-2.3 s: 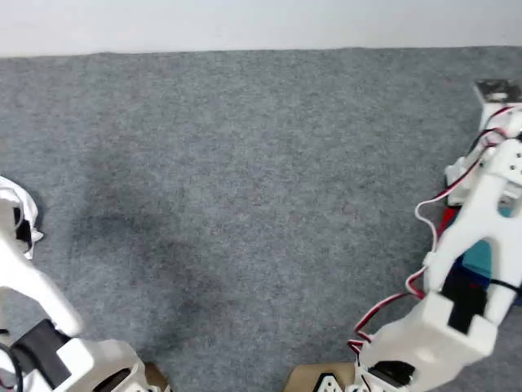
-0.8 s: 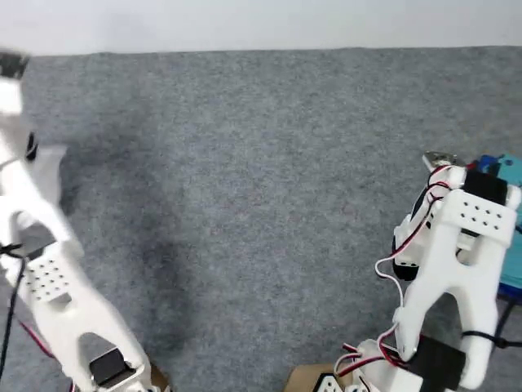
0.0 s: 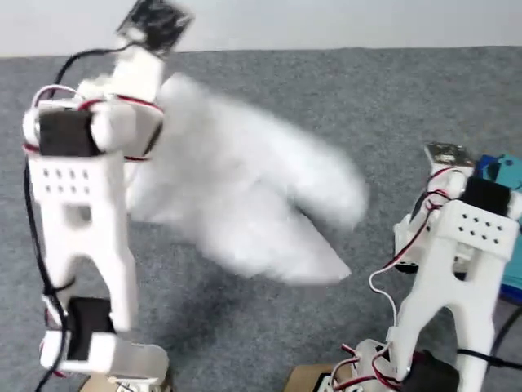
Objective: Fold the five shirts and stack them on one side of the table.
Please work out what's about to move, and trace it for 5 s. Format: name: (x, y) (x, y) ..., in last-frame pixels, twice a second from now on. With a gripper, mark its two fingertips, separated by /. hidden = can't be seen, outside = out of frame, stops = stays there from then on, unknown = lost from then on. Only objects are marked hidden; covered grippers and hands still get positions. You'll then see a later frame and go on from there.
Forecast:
white printed T-shirt: (241, 186) (204, 235) (204, 235) (204, 235) (200, 230) (191, 217) (187, 213) (179, 216) (192, 216) stops
left gripper: (141, 151)/(148, 154) (93, 229)/(101, 229) (31, 222)/(40, 222) (8, 235)/(16, 235) (14, 231)/(22, 231) (21, 225)/(29, 225) (34, 218)/(43, 218) (33, 222)/(41, 222) (16, 209)/(24, 209) (12, 209)/(21, 209) (5, 218)/(13, 219)
right gripper: (402, 270)/(412, 273) (346, 258)/(359, 256) (302, 283)/(320, 272) (283, 311)/(308, 290) (287, 273)/(296, 268) (300, 202)/(308, 198) (286, 165)/(294, 161) (170, 153)/(179, 145) (353, 111)/(364, 108) (378, 126)/(390, 125) (267, 191)/(283, 184)

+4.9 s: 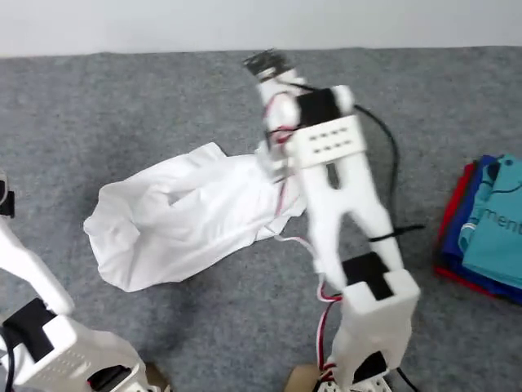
white printed T-shirt: (195, 216) (195, 216) (201, 216) (241, 206) (280, 197) (280, 197) (280, 197) (280, 197) (280, 197) (307, 182) (330, 192)
left gripper: (3, 216)/(11, 217) (11, 225)/(19, 225) (10, 222)/(18, 223) (12, 220)/(20, 221) (17, 217)/(25, 218) (18, 217)/(26, 218) (22, 220)/(30, 221) (23, 221)/(31, 222) (22, 220)/(30, 220) (72, 194)/(81, 196) (183, 201)/(193, 206)
right gripper: (278, 178)/(294, 172) (224, 244)/(241, 233) (245, 237)/(256, 230) (317, 188)/(325, 185) (368, 136)/(378, 133) (324, 165)/(338, 158) (278, 260)/(296, 251) (283, 264)/(299, 253) (294, 261)/(304, 252) (387, 188)/(396, 184) (429, 178)/(437, 174)

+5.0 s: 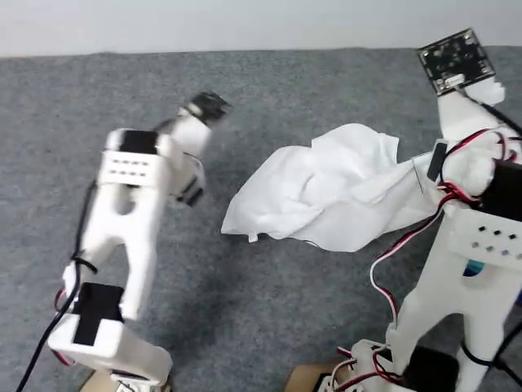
white printed T-shirt: (330, 192) (330, 192) (332, 192) (334, 192) (328, 176) (298, 145) (293, 188) (277, 270) (282, 244) (285, 215) (280, 204)
left gripper: (183, 201)/(193, 206) (202, 219)/(215, 230) (222, 228)/(233, 242) (236, 227)/(243, 235) (208, 161)/(215, 166) (124, 68)/(134, 79) (76, 92)/(86, 112) (14, 196)/(21, 206) (56, 158)/(68, 175) (131, 141)/(136, 151) (138, 128)/(144, 137)
right gripper: (429, 178)/(437, 174) (429, 178)/(437, 174) (429, 178)/(437, 174) (429, 178)/(437, 174) (453, 157)/(463, 152) (502, 106)/(511, 99) (520, 123)/(520, 115) (520, 238)/(520, 230) (496, 124)/(499, 113) (390, 66)/(401, 55) (375, 42)/(385, 33)

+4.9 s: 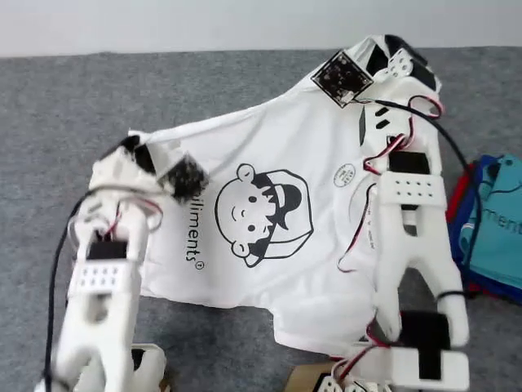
white printed T-shirt: (281, 208) (275, 185) (271, 179) (271, 197) (271, 215) (272, 222) stops
left gripper: (137, 136)/(144, 145) (141, 99)/(147, 106) (144, 97)/(149, 102) (144, 146)/(149, 151) (144, 194)/(149, 200) (144, 214)/(149, 220) (142, 214)/(148, 222) (136, 214)/(142, 232) (121, 194)/(126, 210) (139, 174)/(144, 183) (246, 202)/(251, 211)
right gripper: (376, 45)/(386, 36) (373, 29)/(383, 20) (369, 49)/(379, 40) (365, 122)/(375, 116) (361, 196)/(371, 192) (356, 256)/(366, 253) (352, 291)/(363, 288) (350, 284)/(364, 282) (346, 250)/(360, 246) (339, 220)/(352, 215) (461, 233)/(471, 234)

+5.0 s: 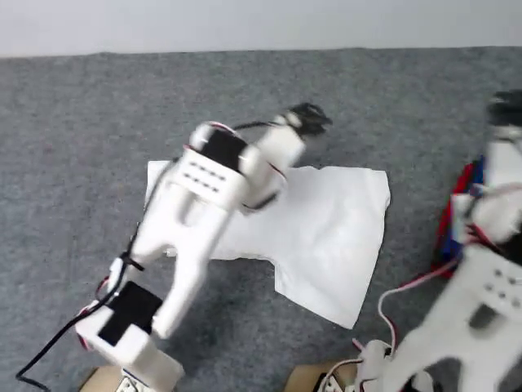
white printed T-shirt: (270, 224) (270, 224) (270, 224) (270, 224) (268, 220) (261, 208) (261, 208) (261, 208) (261, 208) (261, 208) (255, 208)
left gripper: (246, 202)/(251, 211) (272, 230)/(275, 242) (298, 258)/(299, 273) (324, 286)/(323, 304) (333, 275)/(333, 283) (319, 225)/(320, 233) (302, 203)/(305, 214) (279, 183)/(285, 195) (226, 162)/(235, 168) (162, 166)/(182, 170) (139, 199)/(168, 203)

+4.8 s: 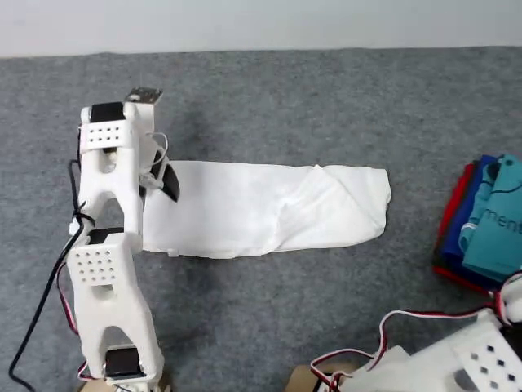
white printed T-shirt: (261, 208) (245, 207) (229, 205) (214, 204) (234, 204) (256, 205) (265, 207) (268, 207) (268, 207) (264, 205) (263, 204)
left gripper: (143, 198)/(176, 202) (134, 201)/(157, 204) (126, 204)/(137, 206) (129, 195)/(136, 196) (197, 182)/(204, 185) (263, 184)/(270, 188) (302, 193)/(308, 198) (289, 189)/(296, 194) (242, 177)/(250, 180) (228, 154)/(236, 158) (177, 140)/(185, 144)
right gripper: outside outside outside outside outside outside outside outside outside (489, 314)/(498, 322) (426, 272)/(436, 276)

